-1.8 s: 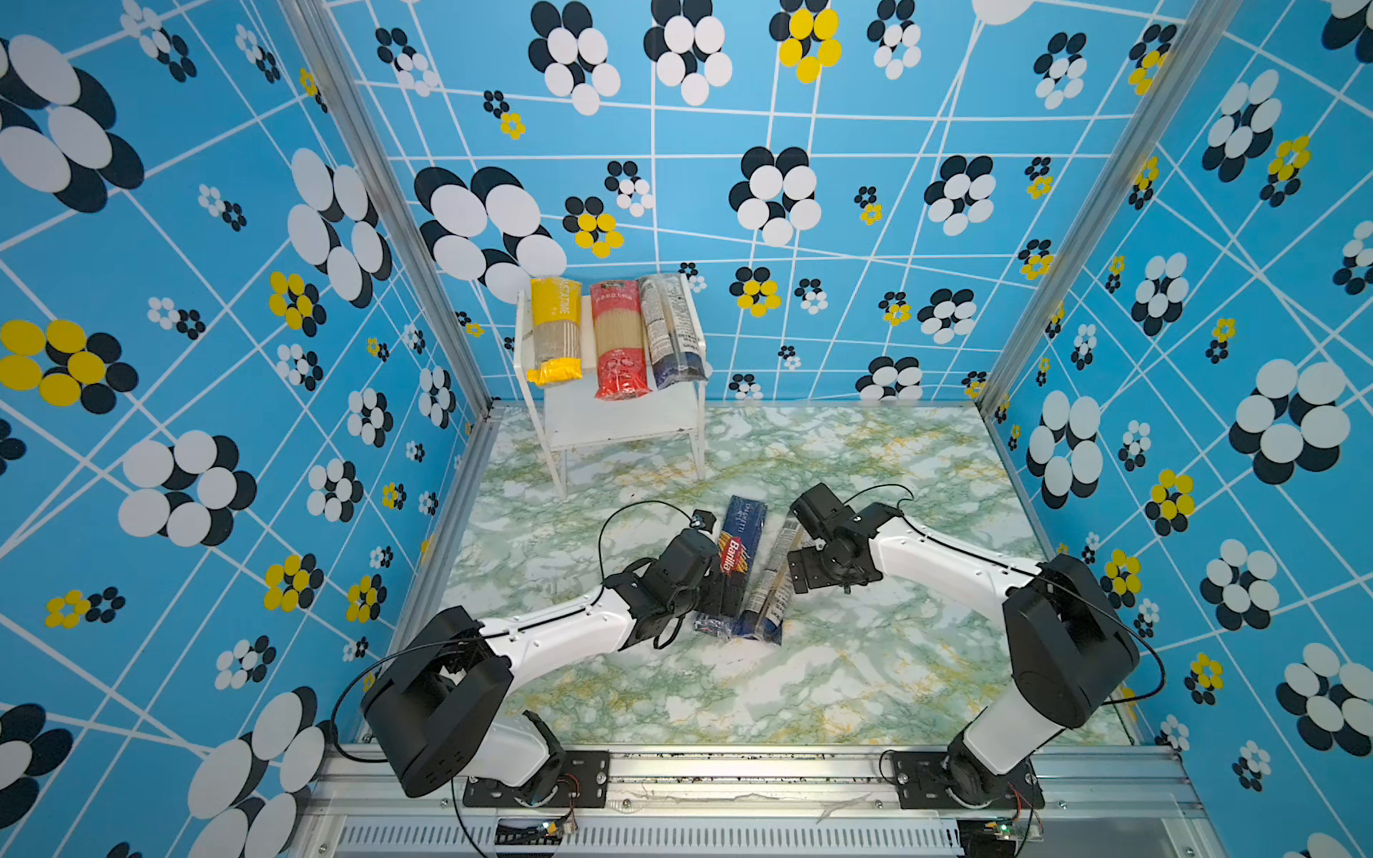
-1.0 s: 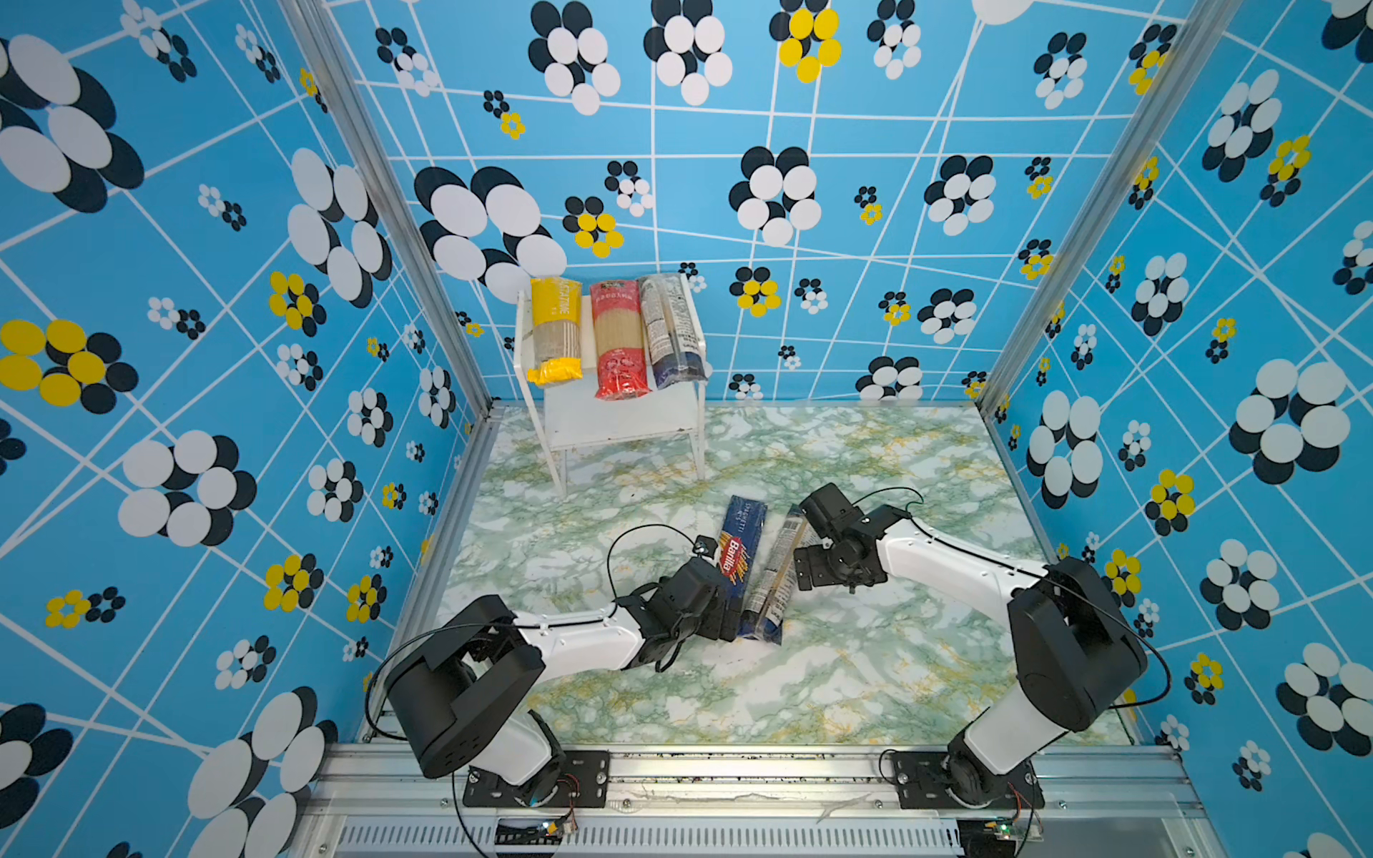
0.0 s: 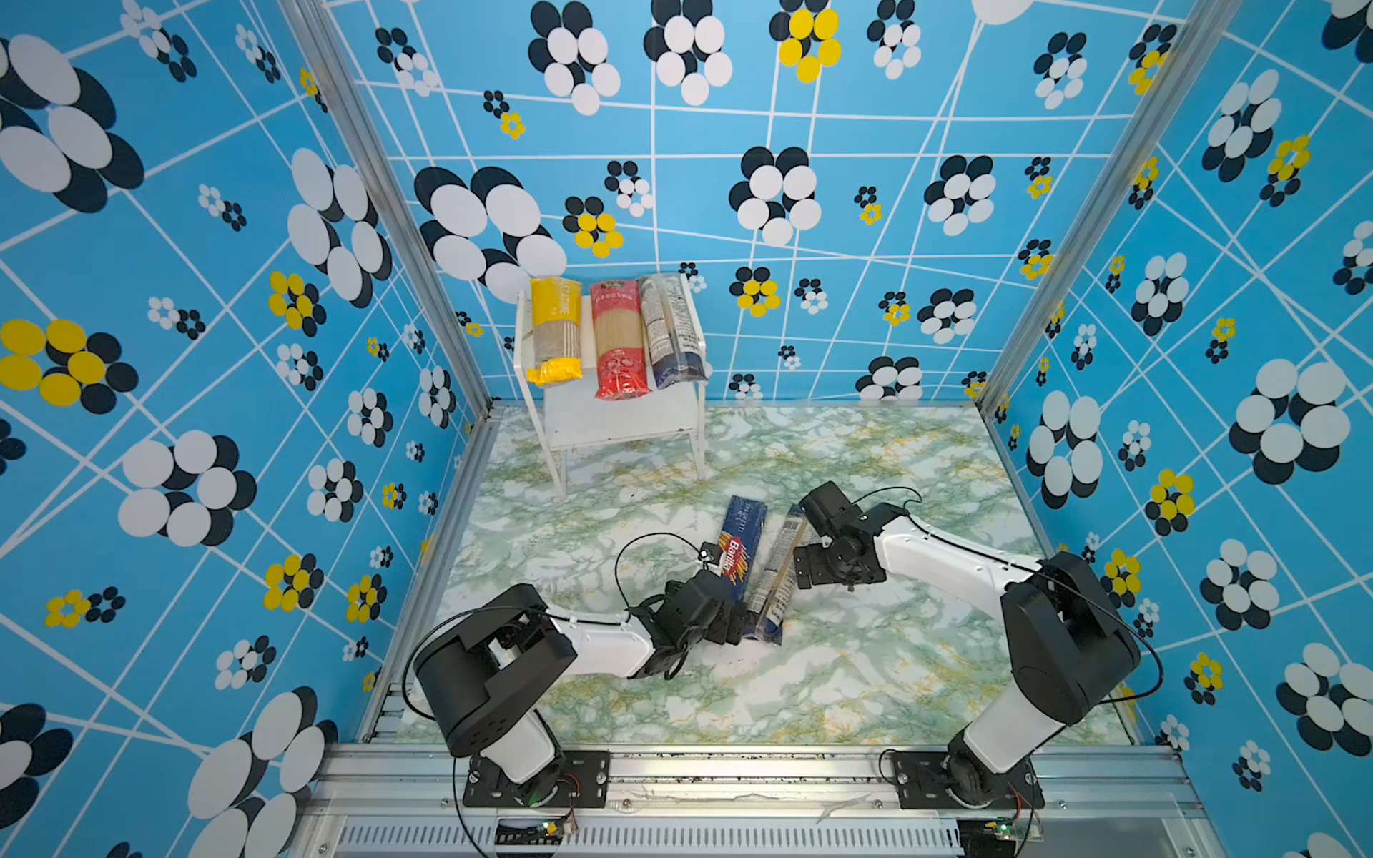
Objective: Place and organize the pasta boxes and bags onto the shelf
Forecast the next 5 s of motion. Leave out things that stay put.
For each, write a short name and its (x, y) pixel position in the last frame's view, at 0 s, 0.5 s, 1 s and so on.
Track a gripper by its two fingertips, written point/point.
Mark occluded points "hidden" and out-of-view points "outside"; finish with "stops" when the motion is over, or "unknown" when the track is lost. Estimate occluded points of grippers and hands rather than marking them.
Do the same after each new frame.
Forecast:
blue Barilla spaghetti bag: (729, 564) (729, 563) (723, 565) (706, 573) (689, 580) (668, 580) (656, 583) (649, 571) (647, 552) (643, 530) (631, 508)
robot's left gripper: (699, 589)/(745, 604) (701, 592)/(743, 605) (707, 597)/(728, 604) (705, 599)/(719, 603) (680, 615)/(694, 620) (651, 622)/(666, 625) (639, 625)/(654, 628) (640, 617)/(654, 617) (639, 602)/(649, 599) (638, 578)/(646, 575) (628, 560)/(636, 557)

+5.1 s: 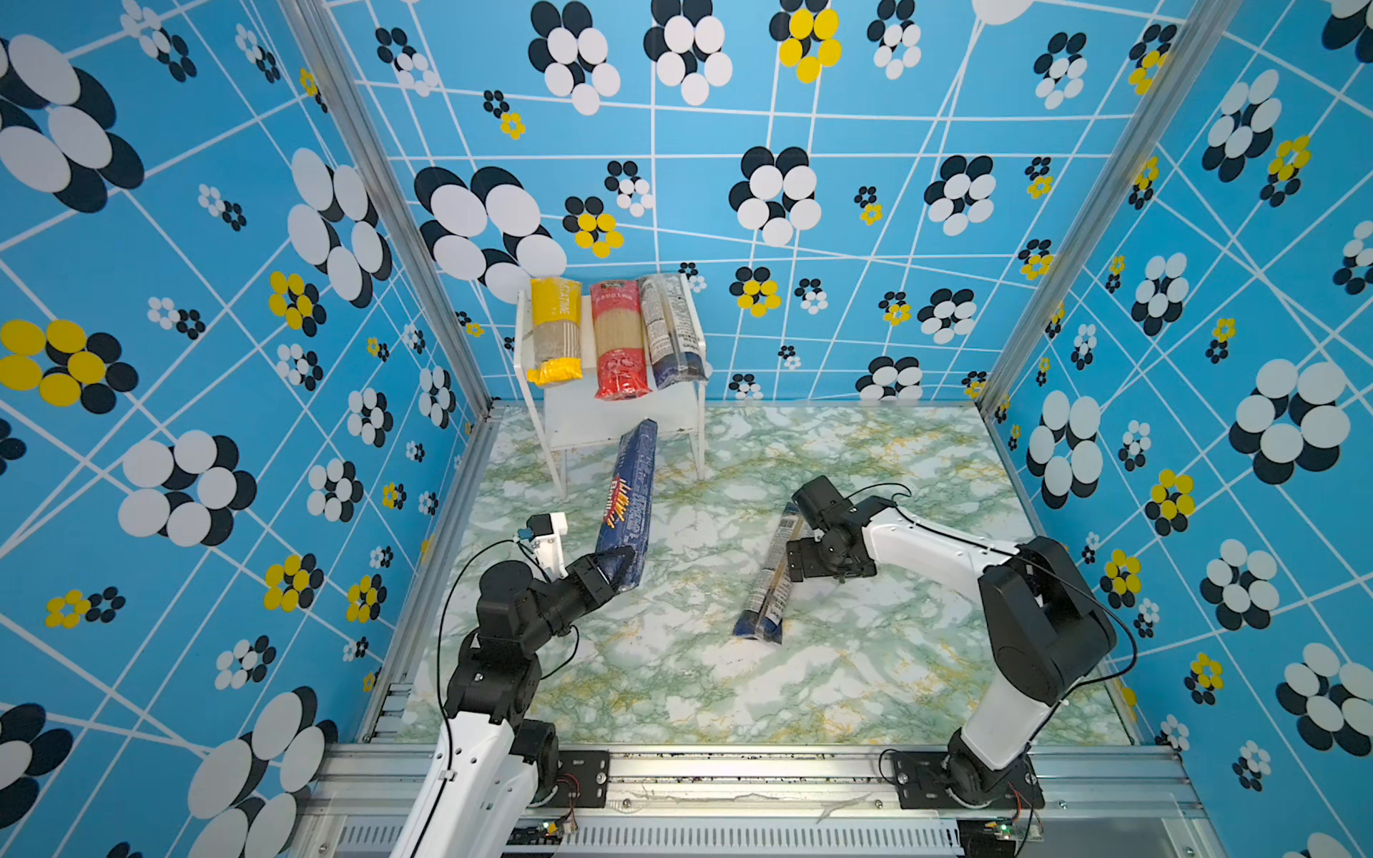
blue Barilla spaghetti bag: (629, 504) (605, 476) (594, 453) (588, 433) (586, 418) (586, 406) stops
robot's left gripper: (626, 554)/(633, 550) (606, 521)/(614, 517) (595, 498)/(603, 492) (589, 476)/(598, 471) (586, 461)/(594, 455) (585, 444)/(593, 438) (587, 438)/(595, 432) (595, 432)/(605, 427) (592, 440)/(603, 435) stops

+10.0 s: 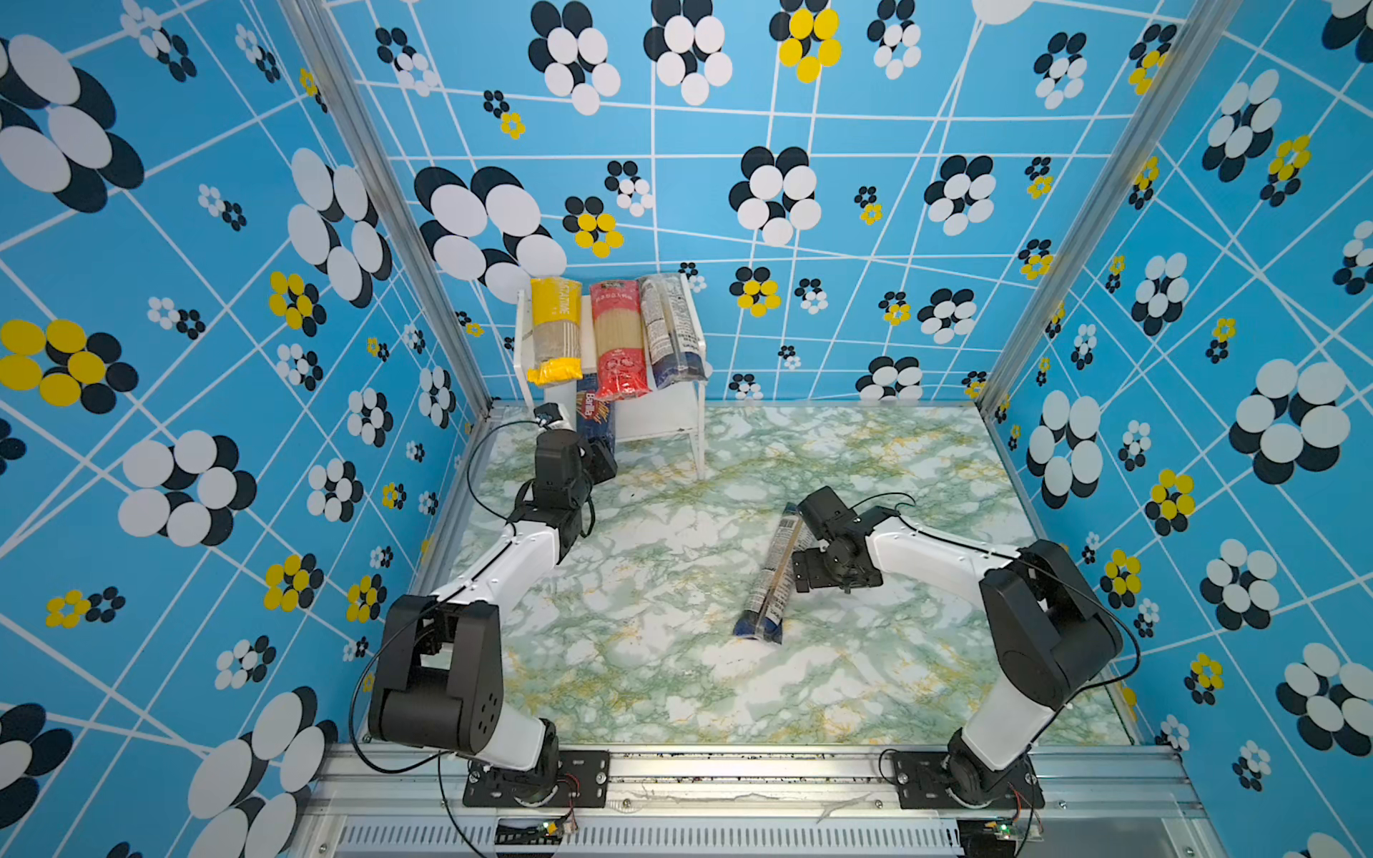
clear spaghetti bag with navy ends: (777, 575) (777, 575) (777, 575) (775, 575) (769, 571) (758, 561) (742, 547) stops
robot's left gripper: (580, 443)/(603, 434) (578, 445)/(605, 435) (574, 449)/(604, 438) (564, 457)/(600, 446) (560, 495)/(602, 487) (592, 569)/(632, 564) (625, 575)/(667, 576) (649, 570)/(690, 578) (669, 576)/(709, 586) (692, 573)/(732, 585) (699, 569)/(739, 583)
robot's right gripper: (803, 580)/(853, 577) (803, 581)/(853, 577) (803, 581)/(853, 577) (798, 579)/(848, 576) (785, 576)/(833, 576) (765, 563)/(811, 568) (754, 549)/(799, 555) (786, 550)/(835, 552) (777, 524)/(824, 524) (786, 537)/(834, 535) (802, 534)/(853, 534)

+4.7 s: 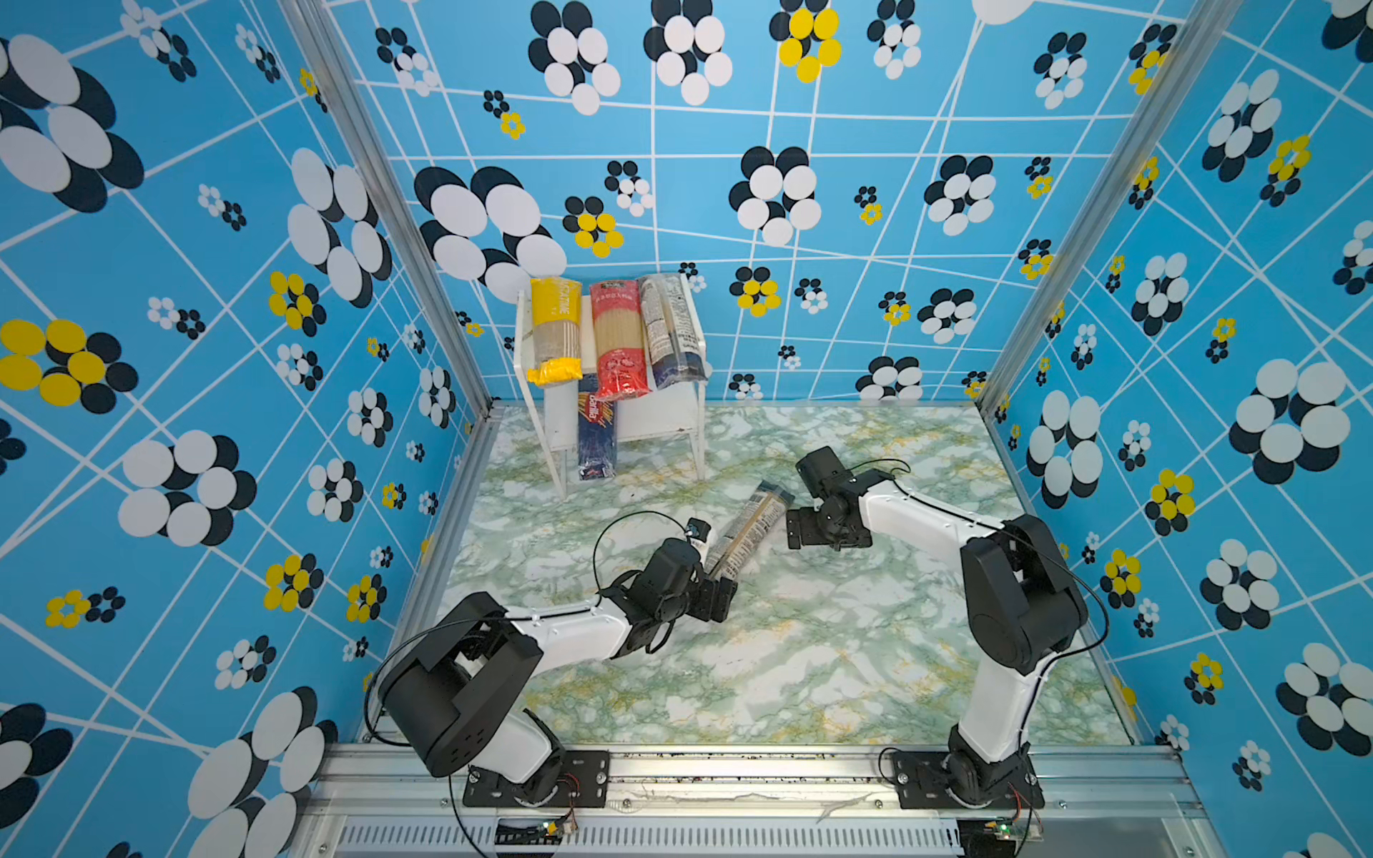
clear spaghetti bag with navy ends: (742, 538) (743, 538) (744, 537) (744, 536) (744, 536) (747, 536) (744, 536) (737, 539) (737, 559) (730, 562) (706, 552)
robot's left gripper: (697, 569)/(737, 583) (702, 564)/(742, 579) (696, 566)/(737, 582) (692, 562)/(736, 579) (693, 563)/(736, 579) (696, 566)/(736, 582) (713, 566)/(727, 571) (712, 573)/(727, 577) (713, 598)/(727, 599) (707, 606)/(721, 607) (686, 599)/(699, 599)

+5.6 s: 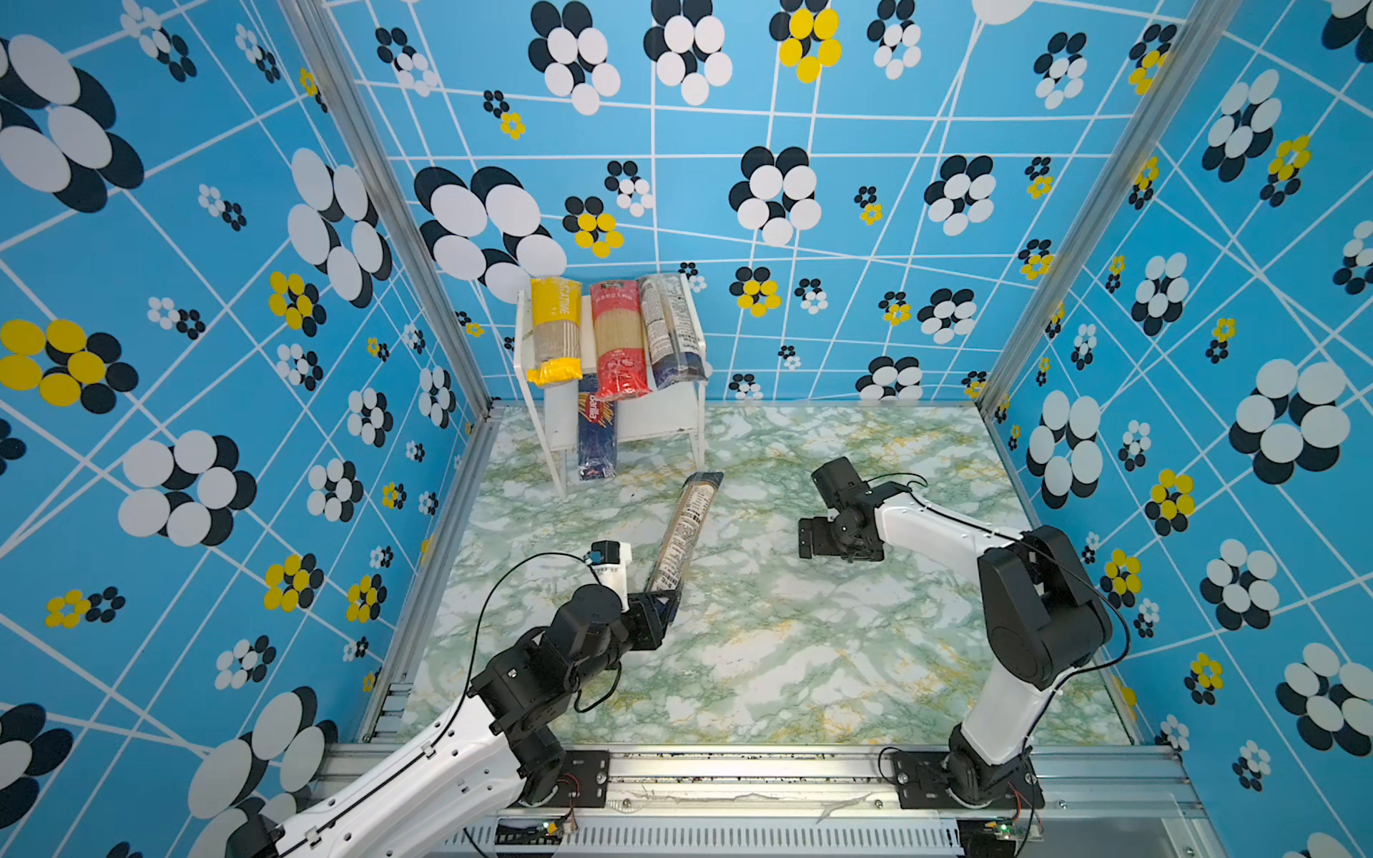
clear spaghetti bag with navy ends: (680, 545) (664, 519) (653, 491) (643, 460) (638, 441) (637, 431) (635, 419) stops
robot's left gripper: (663, 592)/(677, 591) (649, 570)/(664, 567) (647, 538)/(662, 535) (643, 512)/(659, 507) (646, 491)/(662, 485) (649, 481)/(664, 474) (651, 462)/(665, 454) stops

